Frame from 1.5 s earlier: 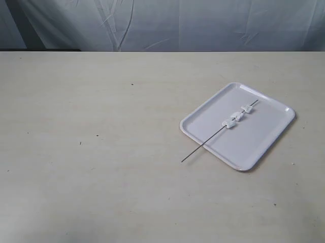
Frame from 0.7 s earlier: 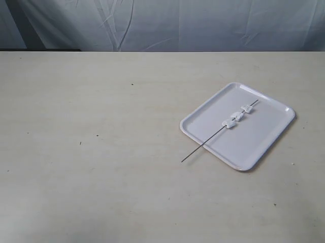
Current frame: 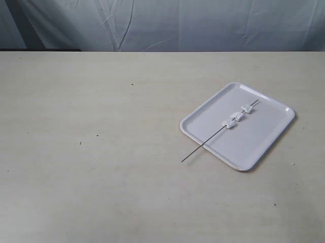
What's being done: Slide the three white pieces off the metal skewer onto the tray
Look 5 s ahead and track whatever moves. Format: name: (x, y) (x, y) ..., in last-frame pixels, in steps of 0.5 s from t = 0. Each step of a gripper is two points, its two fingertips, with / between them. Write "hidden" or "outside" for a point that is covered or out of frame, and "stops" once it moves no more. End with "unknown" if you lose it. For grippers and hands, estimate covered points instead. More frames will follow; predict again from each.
thin metal skewer: (220, 131) (220, 131) (220, 131) (220, 131) (220, 131) (220, 131) (220, 131) (220, 131) (220, 131) (225, 126) (230, 121)
small white piece: (247, 108) (247, 108) (247, 108) (247, 108) (247, 108) (247, 108) (247, 108) (247, 108) (247, 108) (252, 107) (257, 106)
small white piece: (237, 116) (237, 116) (237, 116) (237, 116) (237, 116) (237, 116) (237, 116) (237, 116) (237, 116) (241, 114) (245, 112)
small white piece: (229, 124) (229, 124) (229, 124) (229, 124) (229, 124) (229, 124) (229, 124) (229, 124) (229, 124) (232, 121) (235, 118)
robot's left gripper: outside outside outside outside (110, 78)/(113, 79) (175, 123)/(185, 133) (187, 137)/(199, 147) (193, 149)/(205, 161) (196, 149)/(204, 158) (201, 156)/(202, 157) (202, 157)/(203, 158)
robot's right gripper: outside outside outside outside outside (307, 69)/(322, 70) (293, 88)/(314, 90) (290, 88)/(311, 90) (289, 90)/(309, 93) (288, 93)/(309, 96) (288, 96)/(309, 99)

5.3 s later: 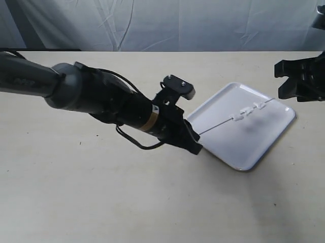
thin metal skewer: (233, 118) (219, 108) (212, 114) (208, 108) (210, 106) (215, 108) (218, 112) (218, 116) (221, 114) (219, 110) (218, 106)
small white piece: (259, 105) (251, 90) (249, 95) (243, 92) (245, 96) (249, 102) (250, 103) (246, 93) (245, 82) (243, 77) (241, 72)
small white piece: (247, 111) (237, 98) (233, 103) (229, 99) (232, 100) (237, 105) (238, 106) (235, 100) (236, 92) (234, 88) (232, 84)
small white piece: (237, 116) (224, 105) (220, 110) (216, 105) (220, 104) (225, 107) (228, 109) (226, 107) (228, 102) (226, 98) (224, 95)
robot's left gripper: (196, 140)/(197, 140) (175, 137)/(175, 137) (169, 139)/(170, 139) (168, 127)/(169, 128) (171, 123)/(172, 123) (175, 116)/(176, 116) (182, 114)/(182, 115) (169, 129)/(175, 133) (176, 126)/(191, 139) (196, 136)/(211, 149) (196, 133)/(211, 145)
robot's right gripper: (283, 95)/(304, 99) (269, 97)/(286, 106) (248, 77)/(260, 90) (247, 79)/(259, 94) (248, 95)/(258, 110) (236, 101)/(245, 117) (232, 99)/(241, 114) (221, 101)/(223, 103) (226, 83)/(227, 84) (222, 80)/(223, 81) (219, 81)/(220, 83)

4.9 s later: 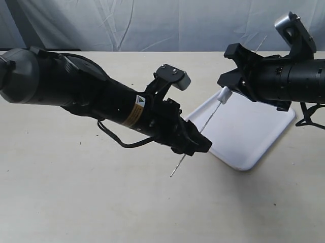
thin metal skewer: (218, 106) (217, 103) (217, 101) (218, 100) (220, 99) (219, 101) (218, 103) (216, 109) (215, 109) (223, 112) (223, 114)
small white piece: (241, 72) (242, 72) (243, 70) (245, 66) (247, 66) (248, 70) (249, 75) (243, 78) (241, 76) (243, 79) (241, 80)
small white piece: (233, 84) (231, 84) (232, 82) (235, 78) (237, 78) (237, 81) (238, 84) (234, 88) (232, 88) (235, 92) (234, 93)
small white piece: (224, 95) (222, 95) (222, 94) (224, 92) (226, 91) (227, 92) (228, 93) (225, 98) (223, 99) (228, 103) (227, 105)
robot's left gripper: (197, 135)/(212, 148) (207, 135)/(207, 135) (207, 136)/(207, 136) (208, 136)/(208, 136) (209, 136)/(209, 136) (204, 128)/(204, 128) (206, 131)/(207, 131) (208, 144)/(208, 144) (209, 146)/(209, 146) (205, 143)/(214, 150) (203, 141)/(211, 146)
robot's right gripper: (220, 81)/(221, 82) (217, 82)/(219, 83) (211, 71)/(226, 85) (226, 54)/(242, 70) (226, 56)/(243, 71) (223, 70)/(240, 84) (226, 72)/(242, 85) (229, 79)/(231, 81) (229, 81)/(231, 82) (231, 82)/(233, 83) (229, 84)/(231, 85)

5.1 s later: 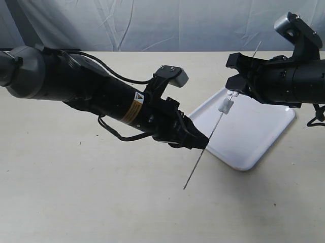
thin metal skewer: (222, 115) (221, 117) (221, 118) (218, 118) (216, 119) (215, 118) (215, 116) (215, 113) (208, 106) (207, 106) (210, 108)
small white piece: (240, 81) (237, 82) (237, 83) (235, 83) (233, 83) (233, 83) (233, 83) (240, 70) (238, 56) (237, 58) (240, 61)
small white piece: (233, 93) (231, 94) (231, 95) (228, 95) (226, 95) (226, 95) (226, 95) (228, 89) (224, 78) (222, 79) (225, 81)
small white piece: (226, 106) (224, 107) (224, 108) (222, 108) (220, 108) (219, 108) (218, 107) (219, 105) (214, 95) (212, 95) (215, 98)
robot's left gripper: (202, 140)/(209, 145) (202, 140)/(209, 146) (199, 141)/(210, 148) (201, 143)/(212, 150) (202, 146)/(212, 154) (206, 149)/(207, 150) (206, 149)/(207, 149) (206, 148)/(207, 149) (199, 135)/(200, 135) (199, 134)/(199, 134) (202, 138)/(203, 139)
robot's right gripper: (227, 85)/(229, 86) (224, 85)/(225, 87) (226, 86)/(227, 87) (223, 86)/(225, 87) (220, 87)/(222, 88) (220, 87)/(222, 88) (213, 83)/(229, 92) (233, 52)/(251, 65) (232, 54)/(249, 67) (230, 51)/(248, 64) (230, 45)/(245, 57)

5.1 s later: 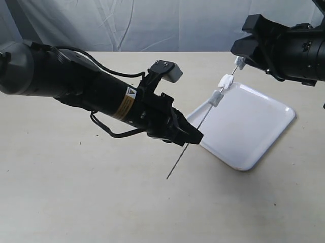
thin metal skewer: (210, 109) (203, 107) (204, 108) (206, 109) (206, 108) (200, 103) (197, 105) (194, 106) stops
small white piece: (241, 61) (234, 56) (235, 55) (237, 58) (239, 59) (240, 55) (238, 59) (235, 63) (234, 61) (233, 59) (232, 58)
small white piece: (225, 82) (220, 77) (221, 77) (223, 79) (224, 79) (222, 75) (220, 77) (218, 80) (217, 79) stops
small white piece: (216, 98) (209, 93) (211, 94) (213, 96) (213, 95) (210, 90) (207, 92) (204, 94) stops
robot's left gripper: (202, 138)/(203, 139) (190, 130)/(190, 130) (199, 139)/(199, 139) (199, 139)/(200, 139) (200, 138)/(200, 139) (192, 129)/(192, 129) (190, 137)/(191, 137) (184, 131)/(184, 132) (185, 133)/(185, 133) (185, 132)/(185, 132) (184, 130)/(184, 130)
robot's right gripper: (230, 46)/(245, 57) (233, 48)/(249, 59) (231, 48)/(246, 60) (229, 49)/(244, 60) (231, 51)/(246, 62) (234, 55)/(250, 65) (233, 54)/(249, 65) (227, 55)/(242, 66) (228, 55)/(240, 65) (231, 57)/(238, 62) (232, 58)/(237, 62)

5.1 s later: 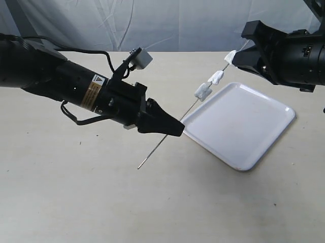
thin metal skewer: (194, 104) (193, 105) (195, 103) (190, 121) (185, 118) (178, 109) (174, 110) (180, 111) (189, 109) (196, 108) (196, 108)
small white piece: (232, 58) (232, 55) (235, 53) (255, 44) (256, 65) (250, 111) (254, 132) (257, 132) stops
small white piece: (216, 77) (216, 76) (218, 75) (211, 94) (205, 93) (197, 84) (192, 85) (198, 86) (206, 84) (213, 82) (214, 82)
small white piece: (203, 92) (203, 92) (206, 90) (199, 108) (193, 107) (185, 97) (182, 98) (188, 98) (197, 96) (205, 94) (205, 94)
robot's left gripper: (184, 131)/(184, 131) (185, 132)/(185, 132) (186, 130)/(186, 131) (180, 148)/(180, 149) (173, 143)/(173, 143) (168, 134)/(168, 134) (164, 133)/(165, 134) (183, 126)/(184, 127) (186, 129)/(186, 129) (190, 133)/(190, 133) (189, 132)/(190, 133)
robot's right gripper: (232, 58)/(237, 62) (235, 60)/(235, 60) (242, 56)/(242, 56) (256, 48)/(257, 48) (266, 64)/(266, 64) (253, 110)/(253, 110) (224, 94)/(237, 102) (207, 85)/(219, 92) (205, 75)/(217, 84) (209, 73)/(220, 82) (210, 73)/(222, 82)

